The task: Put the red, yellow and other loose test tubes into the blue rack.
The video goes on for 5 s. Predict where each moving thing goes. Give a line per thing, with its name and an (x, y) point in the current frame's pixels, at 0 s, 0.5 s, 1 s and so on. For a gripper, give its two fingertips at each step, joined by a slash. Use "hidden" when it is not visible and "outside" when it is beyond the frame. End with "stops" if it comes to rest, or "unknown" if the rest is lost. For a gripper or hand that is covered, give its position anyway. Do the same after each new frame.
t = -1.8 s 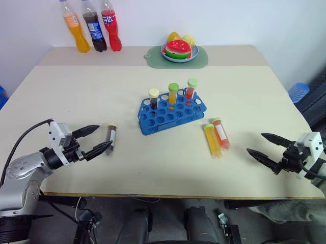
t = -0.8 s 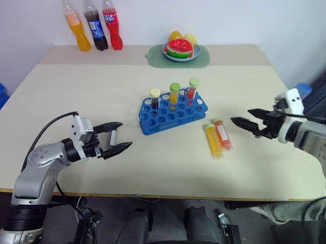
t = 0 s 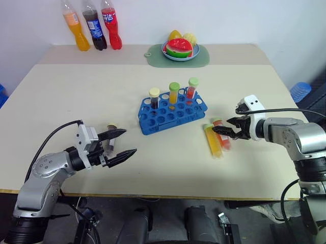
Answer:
red test tube with green cap: (223, 134) (227, 133) (227, 129) (210, 112) (193, 93) (195, 93) (194, 93) (193, 92) (193, 92) (200, 92) (221, 106)
yellow test tube with green cap: (213, 141) (209, 141) (206, 141) (205, 141) (204, 141) (201, 140) (198, 141) (195, 141) (188, 142) (179, 144) (178, 145)
dark test tube with cream cap: (111, 139) (111, 139) (110, 139) (108, 140) (107, 140) (105, 141) (104, 141) (103, 142) (102, 142) (103, 142) (105, 141)
left gripper: (127, 130)/(137, 149) (125, 131)/(136, 150) (124, 131)/(135, 150) (125, 128)/(137, 147) (125, 127)/(138, 144) (125, 126)/(138, 144) (125, 125)/(139, 142) (126, 124)/(139, 141) (126, 123)/(140, 140) (129, 123)/(142, 140) (132, 124)/(146, 141)
right gripper: (226, 120)/(212, 129) (228, 122)/(216, 130) (226, 120)/(216, 127) (211, 102)/(200, 107) (198, 83)/(186, 85) (200, 84)/(189, 86) (199, 84)/(188, 85) (198, 84)/(188, 84) (198, 84)/(188, 84) (205, 83)/(194, 85) (220, 98)/(211, 103)

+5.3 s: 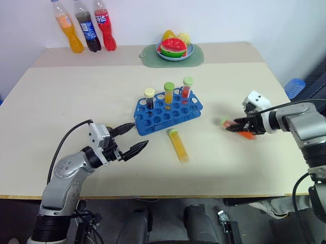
red test tube with green cap: (238, 129) (241, 137) (244, 137) (225, 118) (192, 92) (194, 91) (195, 93) (196, 96) (196, 102) (197, 105) (199, 105)
left gripper: (135, 124)/(149, 141) (138, 126)/(151, 143) (138, 127)/(151, 144) (138, 125)/(152, 142) (135, 122)/(149, 139) (132, 121)/(146, 139) (133, 122)/(146, 139) (133, 122)/(147, 140) (133, 123)/(147, 140) (134, 125)/(147, 142) (140, 132)/(149, 151)
right gripper: (233, 120)/(226, 129) (236, 127)/(229, 140) (240, 126)/(234, 140) (223, 110)/(215, 118) (198, 83)/(185, 89) (200, 84)/(187, 87) (201, 87)/(189, 89) (202, 90)/(190, 92) (201, 94)/(189, 98) (207, 98)/(195, 108) (209, 115)/(199, 125)

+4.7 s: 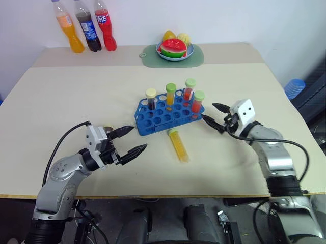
yellow test tube with green cap: (179, 145) (181, 146) (182, 146) (181, 145) (186, 142) (199, 139) (211, 143) (222, 148) (224, 148) (223, 147) (200, 133)
dark test tube with cream cap: (106, 141) (110, 140) (111, 139) (109, 140) (111, 139) (113, 138) (112, 139) (111, 139) stops
left gripper: (135, 127)/(147, 144) (143, 135)/(150, 155) (148, 143)/(154, 164) (148, 146)/(155, 167) (149, 144)/(155, 164) (148, 140)/(155, 160) (145, 141)/(153, 161) (142, 142)/(151, 162) (145, 144)/(152, 165) (149, 147)/(152, 170) (147, 140)/(151, 163)
right gripper: (212, 104)/(201, 114) (208, 122)/(198, 131) (195, 134)/(186, 141) (184, 138)/(174, 146) (186, 136)/(178, 145) (198, 133)/(192, 142) (208, 137)/(202, 150) (219, 140)/(212, 159) (220, 141)/(214, 156) (219, 139)/(213, 151) (199, 126)/(191, 137)

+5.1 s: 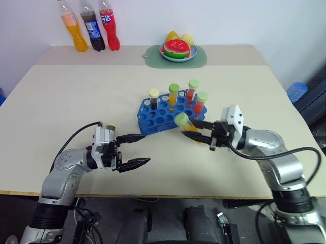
yellow test tube with green cap: (190, 128) (179, 108) (173, 101) (177, 110) (177, 110) (181, 110) (181, 110) (183, 110) stops
dark test tube with cream cap: (109, 140) (108, 140) (105, 141) (106, 141) (107, 140) (106, 139) (124, 127) (154, 107) (165, 107) (164, 112) (164, 114)
left gripper: (146, 136)/(151, 159) (139, 136)/(146, 157) (134, 134)/(143, 154) (109, 114)/(127, 122) (107, 124)/(112, 125) (104, 130)/(113, 133) (125, 119)/(131, 121) (151, 99)/(162, 104) (162, 101)/(172, 106) (160, 100)/(175, 112) (158, 99)/(176, 114)
right gripper: (190, 121)/(181, 132) (183, 101)/(172, 107) (177, 95)/(166, 98) (183, 103)/(165, 118) (195, 127)/(188, 151) (195, 123)/(189, 149) (197, 122)/(190, 146) (206, 120)/(196, 142) (216, 120)/(205, 142) (218, 120)/(206, 141) (219, 120)/(206, 141)

